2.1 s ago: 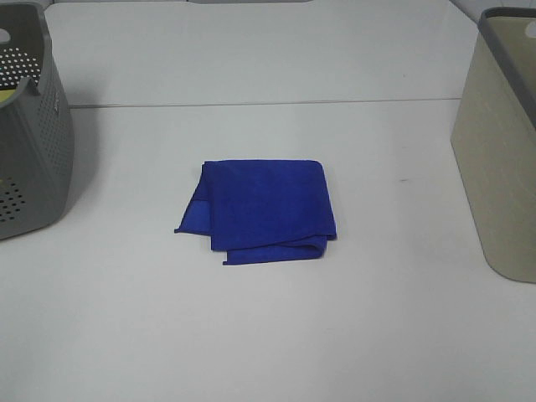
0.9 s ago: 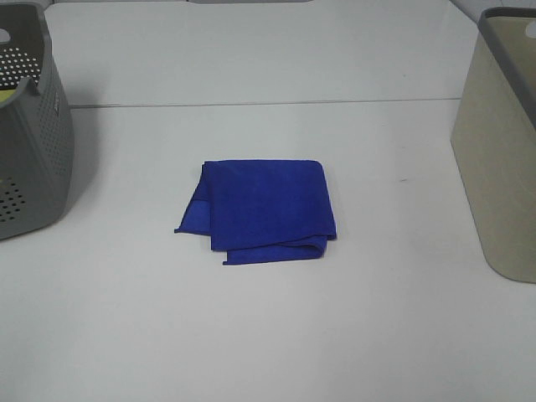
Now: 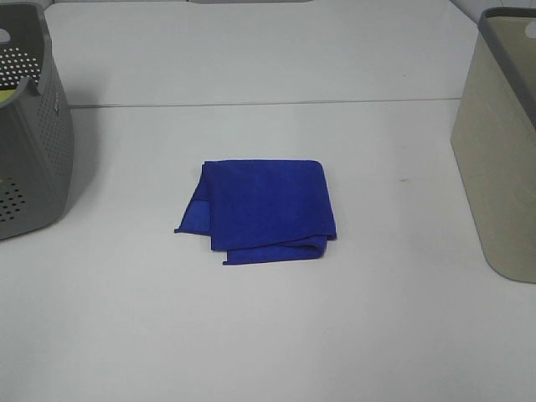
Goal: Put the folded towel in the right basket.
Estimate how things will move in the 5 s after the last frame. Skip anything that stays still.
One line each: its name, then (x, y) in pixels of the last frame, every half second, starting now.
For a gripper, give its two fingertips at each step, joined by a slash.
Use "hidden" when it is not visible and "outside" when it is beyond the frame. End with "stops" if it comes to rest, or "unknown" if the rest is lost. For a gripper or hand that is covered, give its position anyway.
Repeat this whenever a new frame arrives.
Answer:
folded blue towel: (262, 210) (262, 210) (262, 210) (262, 210) (262, 210) (262, 210) (262, 210) (262, 210) (257, 210) (250, 209) (242, 209)
black robot gripper: outside outside outside outside outside outside outside (277, 174)/(331, 184) (270, 183)/(324, 193) (260, 196)/(315, 206) (250, 209)/(305, 219)

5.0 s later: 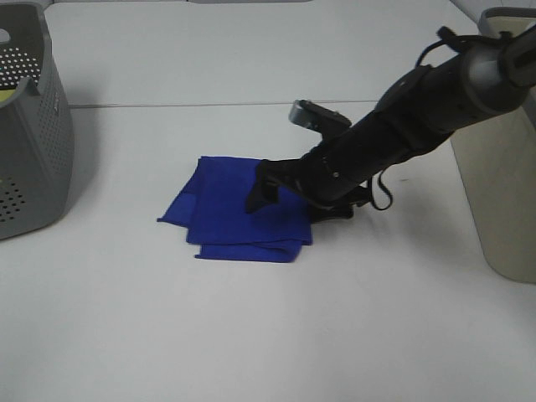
folded blue towel: (242, 209) (195, 197) (187, 188) (206, 178) (225, 167) (348, 70) (452, 20) hidden (528, 22) (528, 59) (530, 75)
black robot gripper: (250, 209)/(305, 219) (199, 217)/(241, 226) (206, 209)/(219, 212) (216, 169)/(227, 170) (226, 130)/(234, 128) outside outside outside outside outside outside

